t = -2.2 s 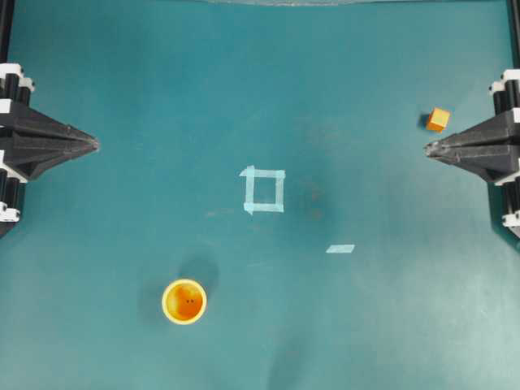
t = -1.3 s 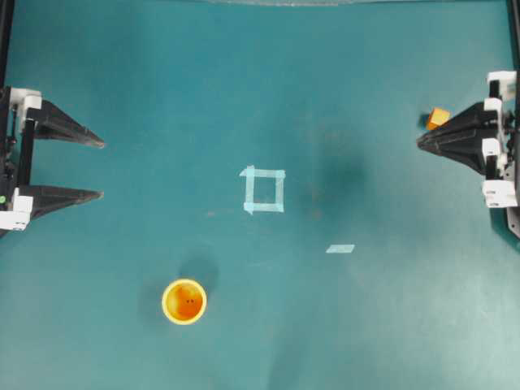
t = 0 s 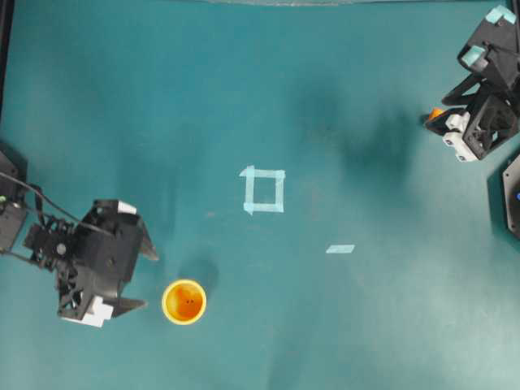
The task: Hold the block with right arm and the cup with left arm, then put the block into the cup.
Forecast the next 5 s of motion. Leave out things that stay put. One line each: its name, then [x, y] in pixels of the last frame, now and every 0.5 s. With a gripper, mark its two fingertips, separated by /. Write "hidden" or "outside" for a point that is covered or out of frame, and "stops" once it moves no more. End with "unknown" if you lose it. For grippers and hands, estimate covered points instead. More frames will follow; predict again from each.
orange cup: [184, 301] [184, 301] [184, 301] [189, 290] [196, 275] [224, 244] [253, 214] [266, 202] stops
orange block: [438, 119] [438, 119] [438, 119] [438, 120] [437, 120] [437, 120] [437, 120] [437, 120] [437, 120] hidden [325, 142]
robot's left gripper: [162, 253]/[145, 309] [163, 261]/[145, 316] [188, 272]/[171, 326] [200, 278]/[184, 330] [205, 262]/[195, 302] [223, 200]/[223, 240] [264, 194]/[261, 235] [271, 188]/[269, 229] stops
robot's right gripper: [425, 129]/[451, 93] [425, 132]/[452, 95] [421, 128]/[447, 92] [421, 128]/[448, 92] [420, 120]/[449, 87] [426, 105]/[468, 100] [417, 106]/[460, 113] [424, 113]/[467, 122] [420, 114]/[453, 120] [365, 120]/[391, 108] [319, 161]/[332, 130]

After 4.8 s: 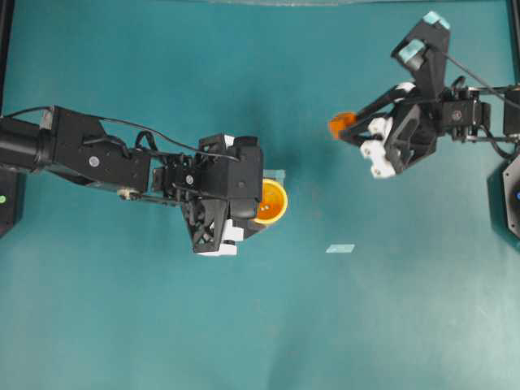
orange block: [343, 125] [300, 165] [269, 186] [267, 204] stops
robot's right gripper: [336, 143]/[354, 118] [298, 187]/[308, 152] [263, 209]/[271, 170] [269, 216]/[278, 170] stops

